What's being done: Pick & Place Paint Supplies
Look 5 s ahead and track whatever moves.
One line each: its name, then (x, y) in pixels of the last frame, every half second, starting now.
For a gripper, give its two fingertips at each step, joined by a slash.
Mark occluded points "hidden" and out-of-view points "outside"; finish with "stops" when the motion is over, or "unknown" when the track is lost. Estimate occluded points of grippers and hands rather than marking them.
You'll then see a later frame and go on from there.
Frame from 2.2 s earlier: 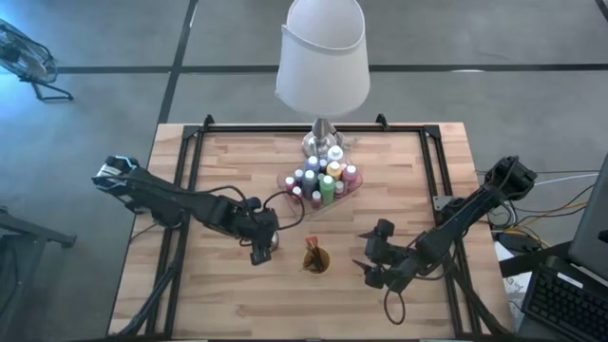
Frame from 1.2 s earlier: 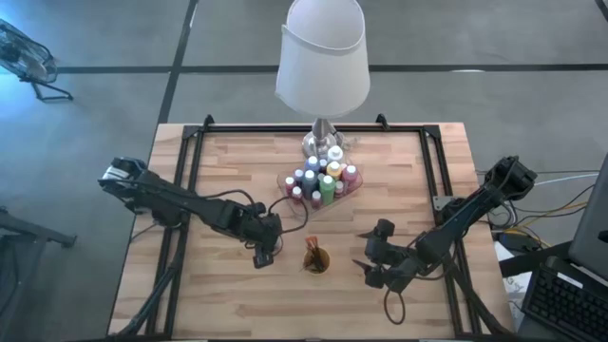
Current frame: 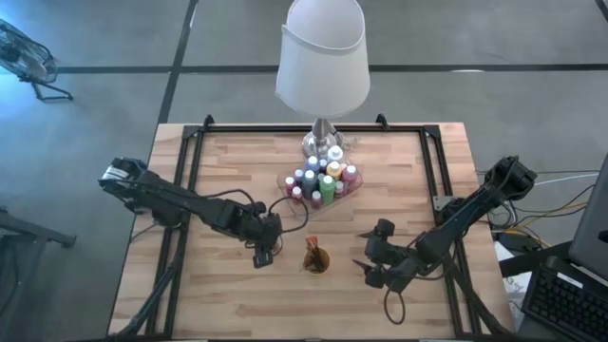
small brown paint bottle with white cap: (273, 242) (276, 241) (289, 223) (298, 197) (303, 195) (305, 198) (304, 202) hidden hidden hidden hidden
robot's left gripper: (275, 237)/(277, 245) (279, 235)/(280, 243) (288, 215)/(289, 224) (298, 188)/(300, 196) (302, 187)/(304, 195) (304, 191)/(306, 199) (305, 195)/(308, 203) stops

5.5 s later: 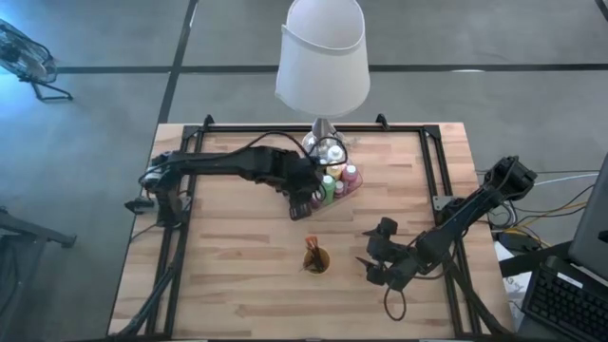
robot's left gripper: (305, 187)/(307, 197) (285, 196)/(286, 200) (262, 206)/(262, 210) (252, 207)/(252, 211) (251, 211)/(250, 215) (248, 207)/(248, 210) stops
robot's right gripper: (356, 257)/(362, 235) (359, 260)/(362, 239) (369, 248)/(369, 235) (381, 231)/(381, 229) (380, 219)/(380, 219) (378, 209)/(378, 209) stops

